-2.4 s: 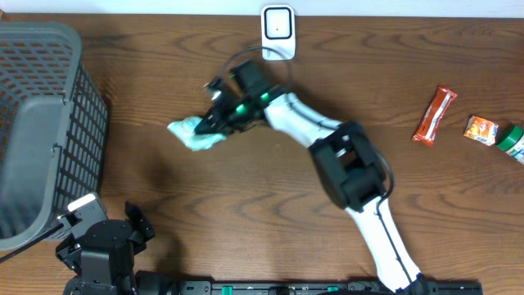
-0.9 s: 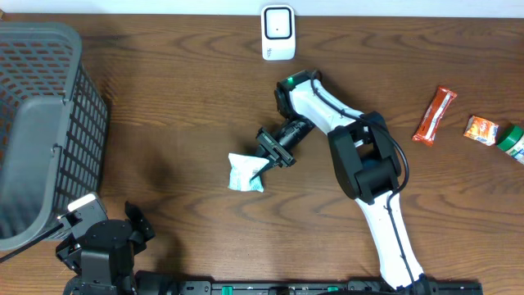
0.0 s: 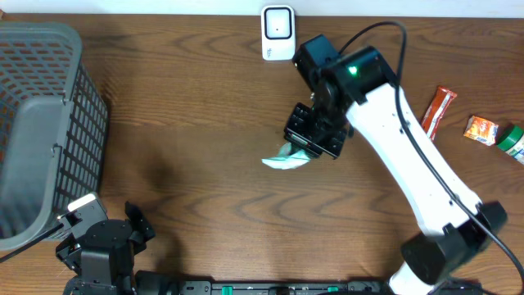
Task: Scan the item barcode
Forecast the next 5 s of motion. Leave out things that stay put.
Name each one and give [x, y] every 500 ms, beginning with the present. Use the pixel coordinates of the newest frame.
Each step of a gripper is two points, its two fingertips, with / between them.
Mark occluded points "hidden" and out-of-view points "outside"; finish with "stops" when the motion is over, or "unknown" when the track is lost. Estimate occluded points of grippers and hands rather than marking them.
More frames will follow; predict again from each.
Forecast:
light teal wipes packet: [288, 156] [292, 121] hidden [288, 8] [293, 10] [296, 11] [287, 10] [300, 24] [427, 97] [478, 150] [479, 173]
robot's right gripper: [293, 154]/[295, 155] [305, 76]/[307, 77] [299, 26]/[300, 28] outside [298, 3]/[299, 5] [294, 12]/[295, 13] [287, 5]/[288, 6] outside [481, 82]/[483, 83] [481, 119]/[490, 125] [457, 54]/[493, 84]

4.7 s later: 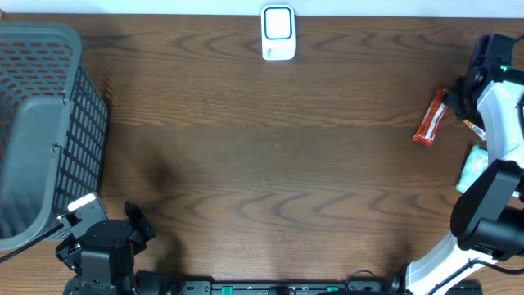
robot's left gripper: [80, 230]/[128, 206] [80, 230]/[128, 206] [80, 230]/[128, 206] [80, 230]/[128, 206] [80, 230]/[128, 206] [80, 230]/[128, 206] [80, 230]/[128, 206] [80, 230]/[128, 206] [80, 230]/[128, 206] [92, 190]/[135, 167] [102, 174]/[144, 157]
robot's right gripper: [457, 98]/[492, 121] [480, 22]/[521, 56] outside [506, 211]/outside [463, 155]/[515, 170] [416, 147]/[460, 153] [398, 158]/[437, 168] [393, 161]/[432, 170] stops

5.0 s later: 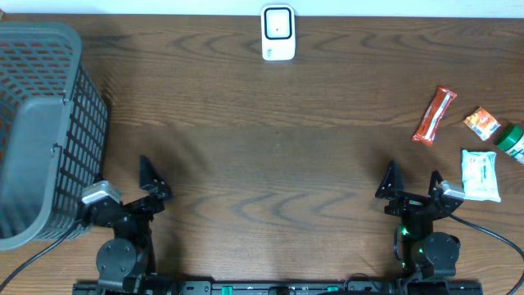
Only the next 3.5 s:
robot's left gripper: [102, 174]/[144, 157] [117, 172]/[161, 162] [124, 173]/[167, 165] [125, 172]/[169, 165] [119, 174]/[163, 165] stops

